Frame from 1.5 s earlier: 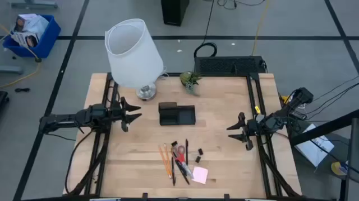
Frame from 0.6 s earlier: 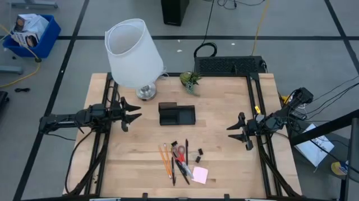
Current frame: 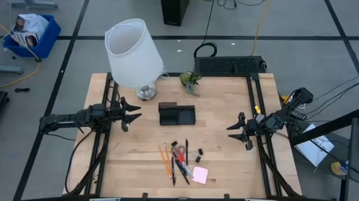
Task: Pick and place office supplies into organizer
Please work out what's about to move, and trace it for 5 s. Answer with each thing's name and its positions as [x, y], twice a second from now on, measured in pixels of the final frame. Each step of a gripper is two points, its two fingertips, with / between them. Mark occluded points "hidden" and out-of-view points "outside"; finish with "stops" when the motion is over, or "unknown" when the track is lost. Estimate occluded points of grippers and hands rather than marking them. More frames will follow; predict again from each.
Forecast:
robot's right gripper: [227, 136]/[226, 130] [229, 134]/[227, 129] [230, 136]/[228, 131] [224, 138]/[222, 132] [213, 148]/[211, 142] [200, 153]/[198, 147] [201, 153]/[199, 147] [203, 154]/[201, 145] [202, 155]/[200, 146] stops

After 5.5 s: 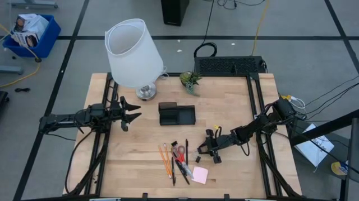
black binder clip: [199, 151] [187, 143] [175, 134] [168, 121] [165, 122] stops
robot's right gripper: [200, 152]/[198, 147] [190, 150]/[189, 144] [174, 134]/[175, 129] [171, 125]/[172, 120] [166, 122]/[168, 116] [168, 121]/[170, 115] [183, 140]/[184, 134] [195, 149]/[196, 143] [198, 151]/[200, 146] [199, 157]/[201, 152] [206, 153]/[208, 148]

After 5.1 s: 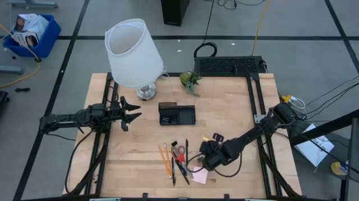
robot's right gripper: [205, 153]/[207, 148] [202, 159]/[204, 154] [205, 165]/[207, 160] [200, 162]/[205, 156] [196, 163]/[204, 154] [198, 164]/[205, 156] [200, 163]/[204, 158] [199, 159]/[203, 155] [185, 150]/[188, 146] [174, 141]/[176, 136] [170, 121]/[174, 117]

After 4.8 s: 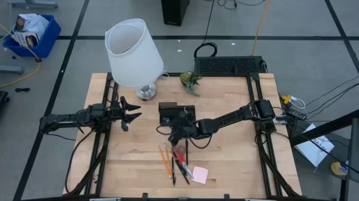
robot's right gripper: [170, 125]/[174, 121] [170, 120]/[173, 116] [168, 122]/[172, 116] [185, 152]/[187, 145] [202, 171]/[205, 164] [202, 175]/[206, 169] [205, 174]/[209, 168] [206, 173]/[210, 167] [204, 175]/[207, 170] [204, 170]/[205, 170] [205, 171]/[205, 171]

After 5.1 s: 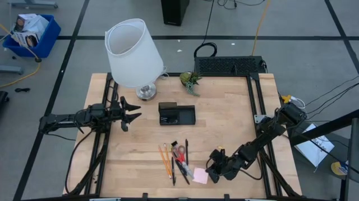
pink sticky note pad: [201, 176] [205, 166] [209, 157] [210, 146] [198, 130] [188, 116] stops
robot's right gripper: [206, 171]/[206, 171] [212, 165]/[212, 165] [222, 155]/[222, 155] [214, 141]/[214, 141] [196, 126]/[196, 126] [193, 112]/[193, 112] [191, 112]/[191, 111] [189, 113]/[189, 110] [192, 125]/[192, 121] [214, 134]/[214, 129] [224, 129]/[223, 125]

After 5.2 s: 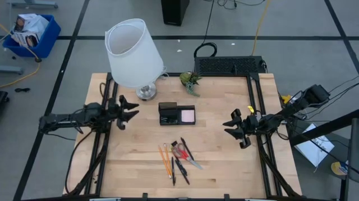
red-handled scissors: [185, 156] [185, 156] [185, 156] [185, 156] [185, 156] [185, 156] [185, 156] [186, 154] [186, 153] [186, 152] [186, 148]
slim black pen: [187, 149] [187, 149] [187, 149] [187, 149] [187, 149] [187, 149] [187, 149] [188, 148] [188, 147] [188, 145] [188, 139]
black ballpoint pen: [181, 165] [181, 165] [181, 165] [181, 165] [181, 165] [181, 165] [181, 164] [182, 162] [184, 161] [185, 158] [188, 154]
robot's left gripper: [139, 106]/[139, 112] [150, 122]/[149, 128] [173, 137]/[172, 144] [179, 145]/[178, 153] [175, 147]/[174, 154] [177, 150]/[175, 157] [177, 150]/[176, 157] [178, 151]/[176, 158] [177, 151]/[175, 158] [177, 152]/[177, 154] [180, 152]/[180, 154]

